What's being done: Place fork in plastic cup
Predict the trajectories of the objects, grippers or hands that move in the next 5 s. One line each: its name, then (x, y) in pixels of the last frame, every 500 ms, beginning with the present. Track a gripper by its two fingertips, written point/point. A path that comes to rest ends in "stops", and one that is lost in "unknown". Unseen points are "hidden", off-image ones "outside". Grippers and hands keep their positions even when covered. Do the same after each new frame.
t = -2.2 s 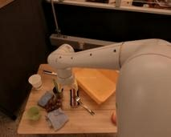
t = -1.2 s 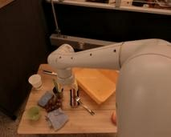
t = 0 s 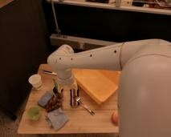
metal fork: (84, 105) (84, 105) (84, 105) (84, 105) (84, 105) (85, 105) (85, 106) (85, 107) (83, 108) (80, 105) (68, 92)
robot's right gripper: (59, 90)/(76, 87) (61, 92)/(75, 83) (63, 95)/(77, 87) (70, 106)/(83, 98) (75, 109)/(87, 101) (72, 106)/(83, 98) (76, 108)/(86, 99) (76, 109)/(86, 101) (79, 105)/(82, 103) (78, 100)/(79, 99) (66, 89)/(67, 88)

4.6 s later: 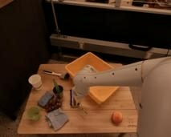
metal fork: (79, 104) (65, 89) (46, 90) (33, 93) (29, 97) (30, 97) (33, 96) (33, 95) (33, 95) (33, 97) (33, 98)
robot's right gripper: (76, 98)/(77, 98) (61, 86)/(62, 85) (42, 84)/(43, 83) (28, 92)/(29, 92) (25, 96)/(26, 95) (27, 96)/(28, 95) (30, 95)/(31, 94) (30, 94)/(31, 94) (29, 95)/(30, 94) (29, 96)/(30, 95) (28, 97)/(30, 96)

